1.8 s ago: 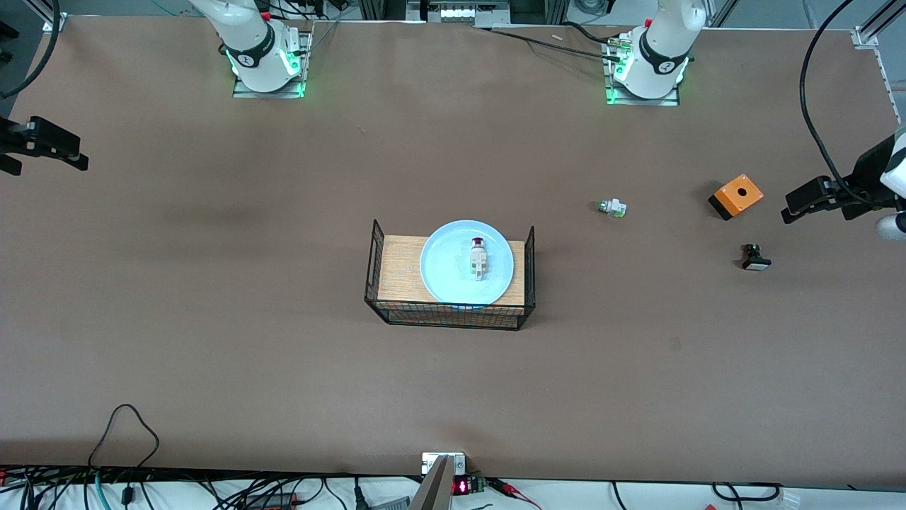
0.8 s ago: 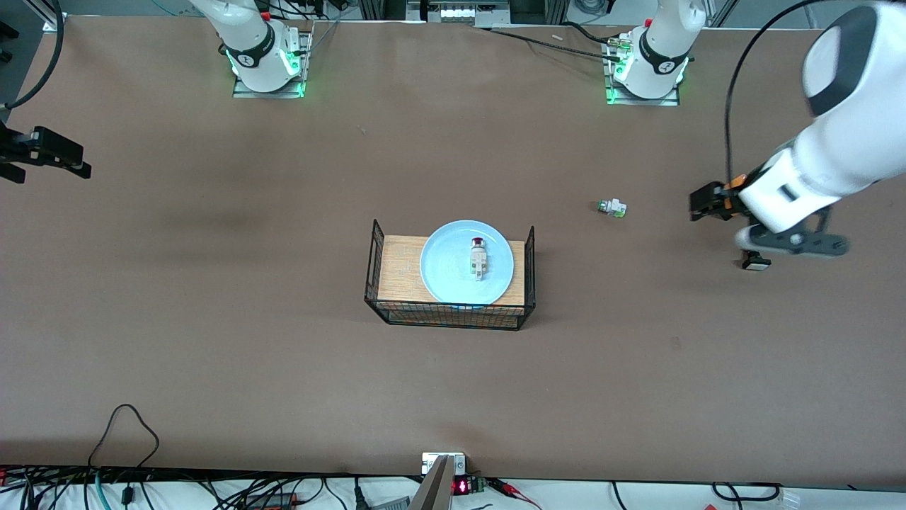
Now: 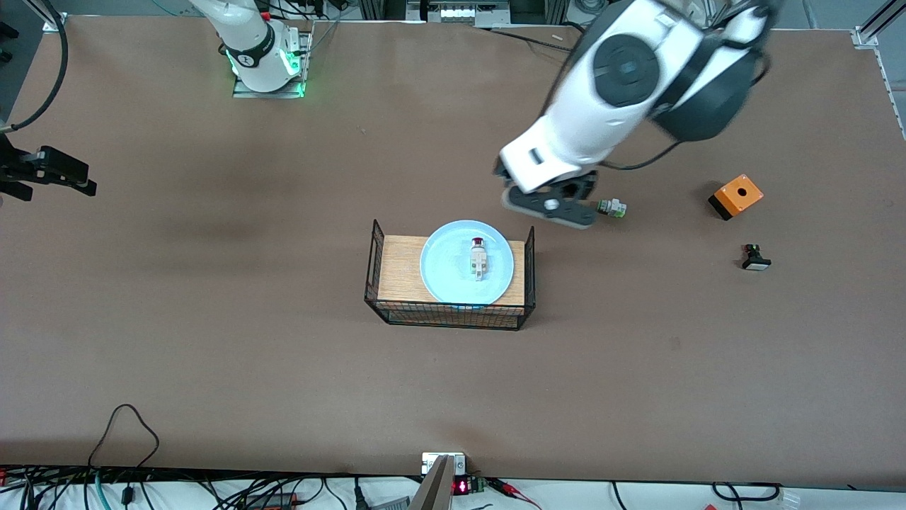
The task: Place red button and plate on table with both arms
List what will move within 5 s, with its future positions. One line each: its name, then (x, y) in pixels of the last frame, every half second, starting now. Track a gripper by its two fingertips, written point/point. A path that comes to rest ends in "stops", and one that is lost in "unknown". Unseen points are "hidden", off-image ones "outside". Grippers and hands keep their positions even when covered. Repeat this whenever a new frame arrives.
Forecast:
red button with white body: (478, 258) (478, 258) hidden hidden hidden hidden hidden (616, 239) (698, 244) (791, 244) (771, 254)
robot's left gripper: (508, 183)/(556, 197) (468, 220)/(514, 228) (463, 246)/(506, 253) (460, 255)/(501, 262) (478, 266)/(493, 269) (472, 265)/(488, 268) (481, 242)/(498, 245) (563, 239)/(583, 240) (694, 251)/(713, 251) (778, 252)/(797, 251) (762, 261)/(780, 261)
robot's right gripper: (32, 195)/(92, 191) (51, 201)/(105, 197) (72, 197)/(117, 211) (90, 201)/(131, 215) (106, 209)/(147, 222) (130, 209)/(174, 219) (171, 211)/(210, 224) (241, 200)/(281, 216) (301, 198)/(339, 219) (363, 207)/(398, 232) (404, 221)/(437, 246)

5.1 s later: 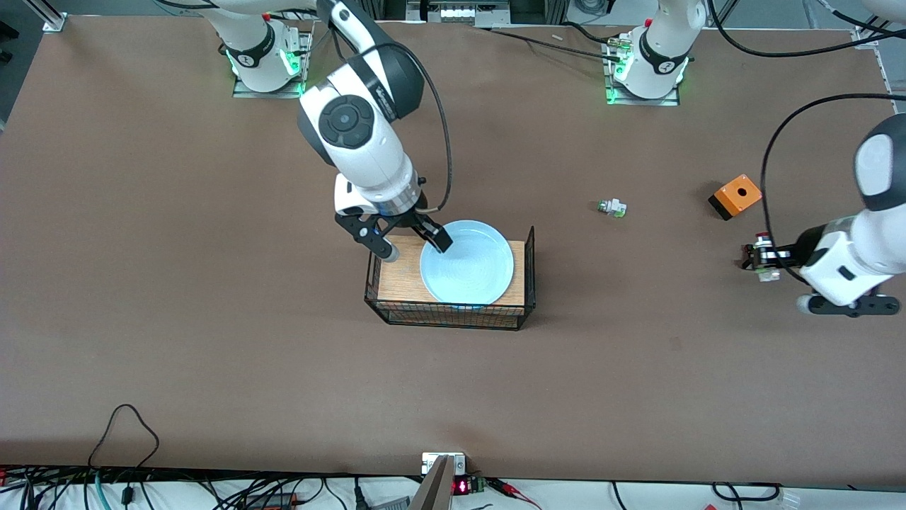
red button with white body: (766, 256) (739, 256) (711, 253) (689, 248) (679, 246) stops
light blue plate: (466, 264) (466, 264) (466, 264) (466, 264) (466, 264) (472, 267) (466, 248) (451, 209) (406, 195) (322, 215) (231, 240)
robot's left gripper: (755, 263)/(772, 263) (729, 261)/(745, 261) (701, 259)/(715, 259) (681, 251)/(694, 251) (670, 249)/(686, 250) (683, 252)/(720, 255) (733, 258)/(777, 260) (754, 259)/(805, 258) (746, 254)/(800, 252) (794, 244)/(850, 238) (785, 231)/(841, 226)
robot's right gripper: (407, 224)/(440, 248) (415, 236)/(446, 259) (415, 240)/(444, 261) (418, 245)/(441, 260) (422, 249)/(435, 258) (433, 249)/(436, 251) (429, 225)/(430, 226) (419, 180)/(420, 181) (370, 165)/(372, 165) (245, 206)/(247, 207) (182, 239)/(183, 239)

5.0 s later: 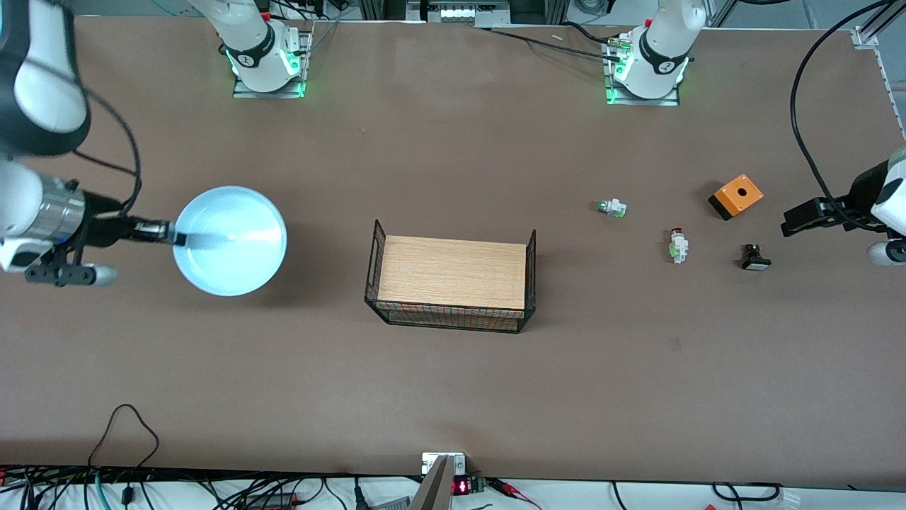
light blue plate: (229, 241) (204, 276) (210, 298) (223, 307) (236, 315) stops
robot's right gripper: (181, 240)/(182, 240) (157, 287)/(158, 286) (168, 311)/(169, 310) (190, 322)/(191, 322) (198, 326)/(199, 326) (194, 330)/(205, 325) (182, 334)/(211, 320) (180, 350)/(212, 331) (152, 317)/(193, 305) (112, 241)/(164, 241) (96, 185)/(158, 185)

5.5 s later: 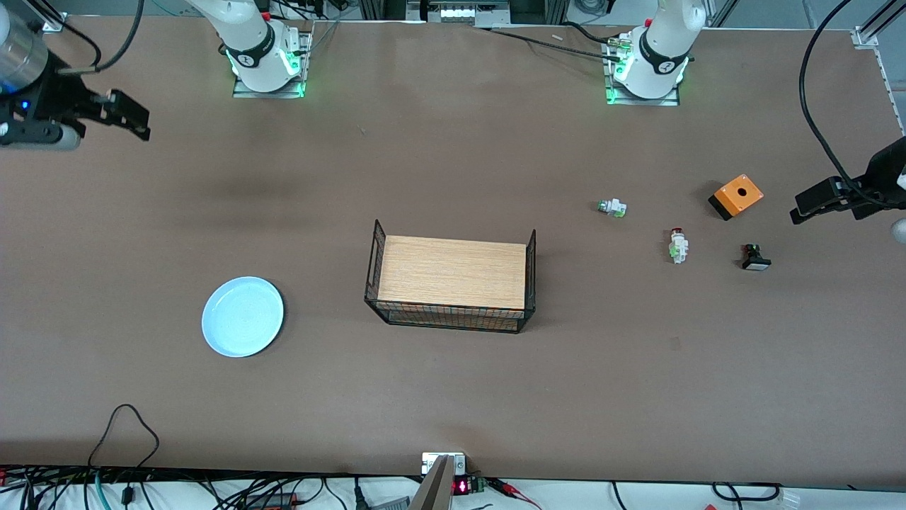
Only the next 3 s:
robot's right gripper: (84, 134)/(144, 137) (99, 141)/(156, 143) (103, 180)/(159, 181) (102, 196)/(158, 197) (106, 197)/(161, 198) (109, 189)/(163, 191) unknown

